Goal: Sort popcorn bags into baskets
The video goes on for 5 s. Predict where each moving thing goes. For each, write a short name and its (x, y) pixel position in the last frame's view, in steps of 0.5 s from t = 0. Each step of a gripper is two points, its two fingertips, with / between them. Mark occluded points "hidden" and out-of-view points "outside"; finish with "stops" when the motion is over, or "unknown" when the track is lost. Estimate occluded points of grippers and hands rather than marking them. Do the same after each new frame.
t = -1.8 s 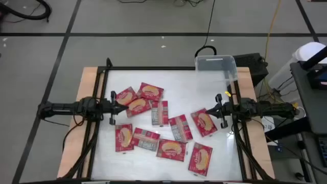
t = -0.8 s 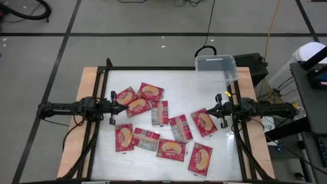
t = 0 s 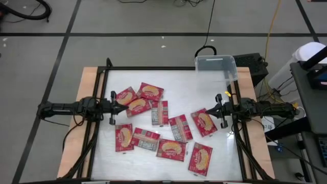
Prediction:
robot's left gripper: (129, 108)/(129, 108) (129, 108)/(129, 108) (129, 108)/(129, 108) (129, 108)/(129, 108) (129, 107)/(129, 108) (129, 107)/(129, 108) (129, 107)/(129, 107) (126, 103)/(126, 104) (122, 97)/(122, 98) (131, 100)/(131, 101) (143, 106)/(143, 106)
robot's right gripper: (206, 112)/(206, 112) (206, 112)/(206, 112) (206, 112)/(206, 112) (206, 112)/(206, 112) (206, 109)/(206, 109) (211, 99)/(211, 99) (208, 96)/(208, 96) (203, 101)/(203, 101) (201, 115)/(201, 115) (202, 130)/(202, 129) (204, 138)/(204, 132)

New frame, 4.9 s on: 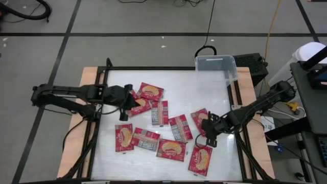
red popcorn bag: (204, 122) (204, 122) (203, 122) (203, 123) (203, 125) (203, 125) (199, 124) (190, 113) (183, 102) (182, 104) (181, 106)
robot's left gripper: (141, 105)/(141, 106) (147, 106)/(147, 107) (149, 105)/(149, 106) (158, 111)/(158, 111) (164, 113)/(164, 113) (164, 113)/(164, 113) (165, 112)/(165, 113) (167, 112)/(167, 113) (172, 102)/(174, 109) (175, 106)/(176, 112) (173, 108)/(173, 109)
robot's right gripper: (204, 136)/(205, 132) (204, 138)/(203, 132) (199, 135)/(199, 135) (192, 125)/(192, 125) (199, 115)/(201, 110) (198, 117)/(199, 111) (193, 116)/(194, 116) (186, 103)/(186, 103) (185, 96)/(185, 96) (185, 99)/(185, 99) (185, 101)/(185, 101)

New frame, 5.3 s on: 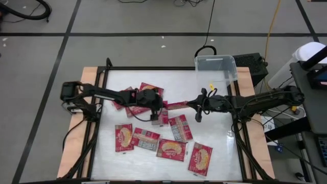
red popcorn bag: (176, 106) (170, 109) (170, 110) (170, 110) (172, 104) (191, 84) (205, 72) (210, 70) (211, 71) stops
robot's left gripper: (166, 105)/(166, 106) (159, 108)/(159, 108) (158, 108)/(158, 108) (159, 108)/(158, 109) (156, 98)/(157, 104) (156, 93)/(157, 98) (160, 99)/(160, 103) (160, 105)/(160, 110) stops
robot's right gripper: (187, 104)/(187, 103) (183, 109)/(185, 104) (174, 111)/(176, 105) (173, 109)/(173, 109) (179, 103)/(179, 102) (197, 88)/(197, 88) (215, 63)/(216, 63) (213, 66)/(213, 66) (213, 69)/(213, 69) (214, 69)/(217, 66) (215, 67)/(219, 63)

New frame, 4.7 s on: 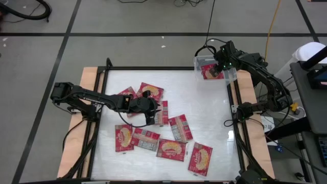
red popcorn bag: (160, 113) (160, 113) (160, 113) (160, 113) (160, 112) (160, 112) (160, 113) (161, 116) (161, 114) (164, 117) (167, 117)
robot's left gripper: (160, 105)/(161, 110) (160, 106)/(161, 110) (161, 107)/(162, 111) (156, 117)/(155, 122) (158, 124)/(157, 133) (158, 120)/(158, 126) (159, 120)/(159, 120) (155, 114)/(155, 115) (157, 114)/(157, 114) (158, 116)/(158, 116) (158, 112)/(158, 114)
robot's right gripper: (213, 67)/(217, 65) (214, 64)/(220, 60) (201, 70)/(206, 65) (186, 99)/(188, 92) (180, 122)/(181, 114) (175, 129)/(177, 122) (175, 128)/(177, 121) (172, 126)/(174, 119) (169, 124)/(173, 117) (166, 122)/(167, 118) (175, 119)/(175, 119)

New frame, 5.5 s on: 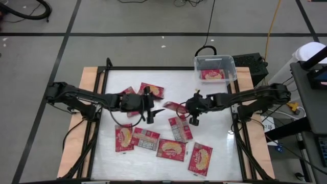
red popcorn bag: (175, 108) (175, 108) (169, 102) (163, 97) (164, 97) (165, 97) (170, 94) (184, 82) (202, 67) (211, 63) (209, 71)
robot's left gripper: (164, 98)/(165, 108) (174, 104)/(174, 112) (171, 106)/(171, 107) (159, 95)/(159, 95) (157, 99)/(157, 99) (163, 98)/(163, 99) (162, 95)/(163, 99) (157, 85)/(160, 94) (157, 94)/(159, 100) (158, 97)/(159, 103) (158, 99)/(159, 105)
robot's right gripper: (187, 112)/(187, 111) (186, 112)/(186, 112) (184, 110)/(185, 109) (184, 106)/(185, 102) (177, 101)/(178, 97) (175, 100)/(176, 96) (177, 95)/(177, 94) (196, 82)/(196, 82) (221, 65)/(222, 64) (218, 66)/(219, 66) (214, 71)/(215, 71)

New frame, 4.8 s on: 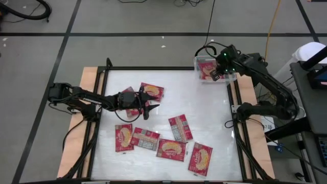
red popcorn bag: (145, 139) (145, 139) (145, 139) (145, 139) (145, 139) (145, 139) (145, 139) (145, 139) (145, 139) (147, 138) (149, 132)
robot's left gripper: (158, 99)/(159, 105) (158, 99)/(159, 105) (158, 99)/(159, 105) (158, 99)/(159, 105) (155, 99)/(156, 105) (155, 106)/(155, 113) (152, 122)/(151, 128) (142, 139)/(140, 146) (139, 140)/(137, 149) (140, 140)/(139, 144) (143, 135)/(143, 135)
robot's right gripper: (216, 69)/(217, 69) (214, 71)/(215, 71) (216, 67)/(220, 65) (212, 66)/(215, 63) (199, 75)/(202, 72) (188, 109)/(189, 104) (181, 129)/(181, 124) (176, 131)/(177, 126) (176, 131)/(177, 126) (176, 130)/(176, 125) (173, 128)/(174, 123)

